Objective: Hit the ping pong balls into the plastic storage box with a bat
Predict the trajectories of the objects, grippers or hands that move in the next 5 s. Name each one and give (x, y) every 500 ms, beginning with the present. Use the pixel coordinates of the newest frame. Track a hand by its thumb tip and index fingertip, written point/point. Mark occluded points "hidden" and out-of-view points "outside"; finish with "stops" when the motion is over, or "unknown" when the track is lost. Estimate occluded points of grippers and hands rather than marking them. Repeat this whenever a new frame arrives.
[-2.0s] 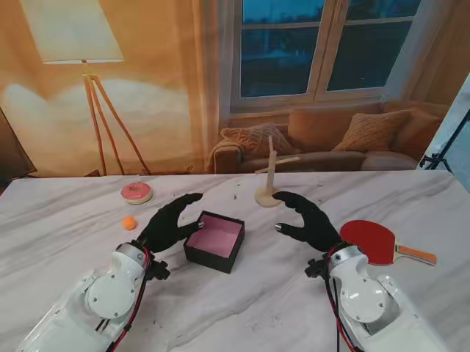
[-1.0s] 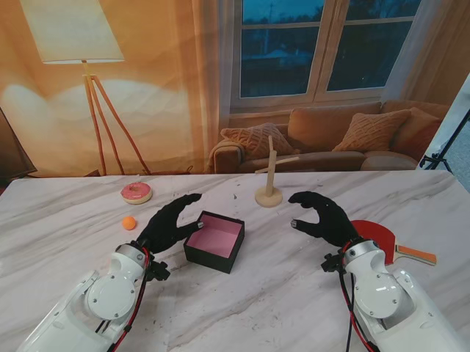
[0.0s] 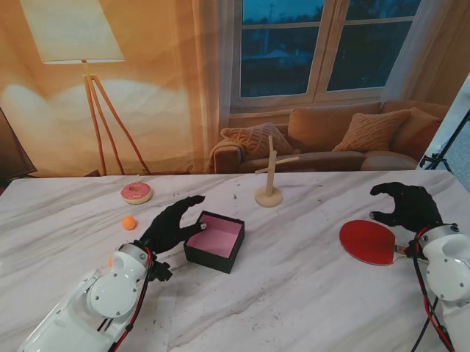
red ping pong bat: (377, 244) (377, 244) (377, 244) (377, 244) (377, 244) (377, 243) (376, 242) (373, 239) (369, 235) (364, 227) (354, 222)
right black robot hand: (371, 215)/(372, 193) (397, 232)/(397, 211) (415, 250)/(410, 230) (416, 255)/(415, 235) (415, 258)/(415, 241) (415, 258)/(415, 243) (415, 258)/(414, 242) (413, 253)/(413, 239) (410, 244)/(411, 232) (402, 230)/(404, 219) (387, 220)/(389, 208)

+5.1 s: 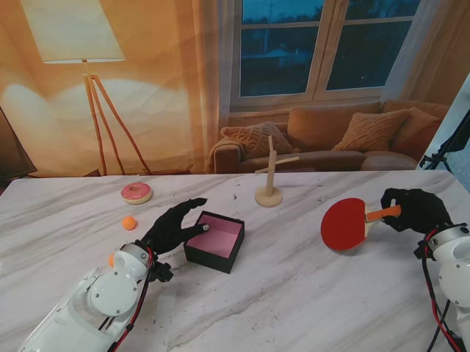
red ping pong bat: (352, 221) (347, 219) (341, 217) (336, 217) (332, 218) stops
right black robot hand: (384, 219)/(386, 206) (372, 213)/(372, 202) (361, 210)/(361, 199) (351, 206)/(351, 197) (344, 204)/(343, 198) (336, 205)/(334, 199) (331, 206)/(329, 200) (335, 212)/(330, 203) (330, 211)/(330, 205) (333, 217)/(328, 209) (331, 219)/(324, 208)

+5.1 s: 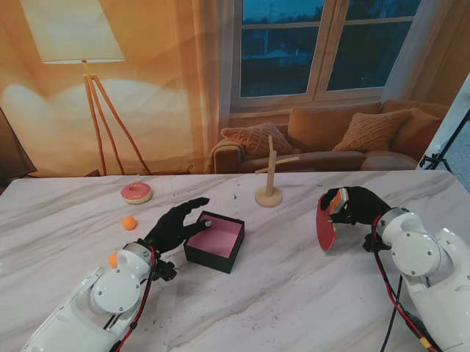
red ping pong bat: (328, 218) (329, 219) (329, 217) (330, 215) (323, 213) (307, 212) (293, 221) (283, 228) stops
left black robot hand: (209, 223)/(209, 199) (210, 223)/(210, 200) (210, 223)/(210, 201) (209, 222)/(209, 201) (207, 221)/(207, 200) (198, 220)/(198, 198) (173, 222)/(173, 201) (148, 224)/(149, 205) (135, 229)/(137, 211) stops
right black robot hand: (330, 219)/(323, 208) (326, 222)/(320, 210) (324, 219)/(320, 210) (325, 213)/(323, 208) (319, 211)/(317, 207) (305, 208)/(303, 203) (292, 216)/(290, 211) (282, 221)/(281, 217) stops

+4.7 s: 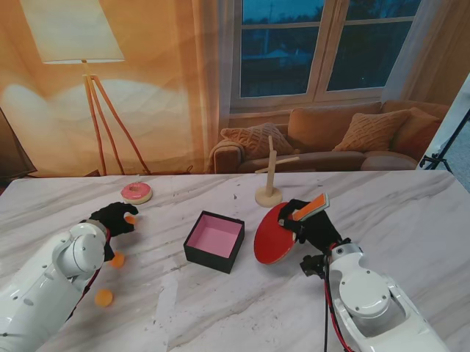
orange ping pong ball: (129, 222) (129, 222) (129, 222) hidden hidden (139, 198) (163, 185) (200, 177) (225, 173) (235, 175) (244, 180)
left black robot hand: (133, 228)/(137, 212) (131, 228)/(137, 213) (132, 230)/(137, 221) (131, 232)/(137, 224) (130, 230)/(136, 223) (138, 213)/(145, 206) (165, 195)/(172, 188) (202, 187)/(210, 180) (228, 184)/(236, 176) (238, 186)/(246, 178) (247, 190)/(256, 183)

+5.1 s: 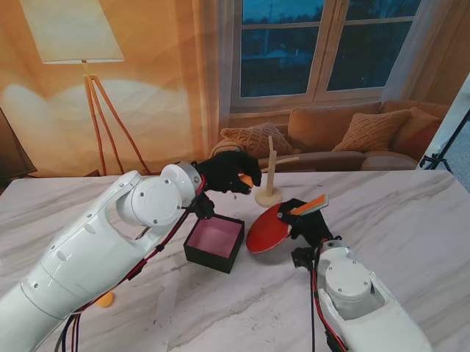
red ping pong bat: (277, 224) (272, 215) (279, 219) (283, 224) stops
orange ping pong ball: (246, 180) (214, 230) (223, 251) (226, 252) (225, 256) stops
left black robot hand: (248, 191)/(258, 184) (255, 195)/(262, 187) (226, 193)/(230, 184) (192, 212)/(197, 196) (161, 236)/(164, 213) (137, 255)/(140, 229) (125, 264)/(131, 241) (122, 267)/(129, 248) (123, 268)/(129, 253) stops

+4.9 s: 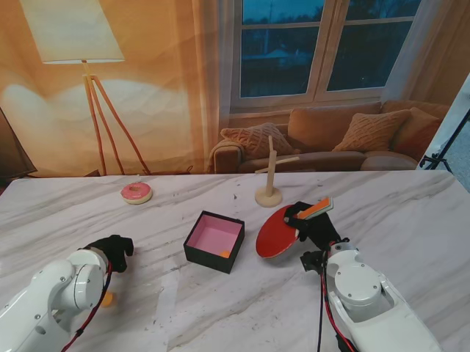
orange ping pong ball: hidden (122, 259) hidden (117, 259) (116, 259) (116, 258) (115, 258) (115, 257) (115, 252) (113, 251) (114, 245)
left black robot hand: (123, 269)/(130, 254) (123, 266)/(129, 254) (120, 265)/(126, 254) (122, 258)/(128, 249) (117, 260)/(125, 243) (115, 266)/(126, 244) (115, 268)/(126, 247) (114, 266)/(125, 251) (112, 263)/(123, 252) (111, 261)/(121, 252) (112, 255)/(121, 246)

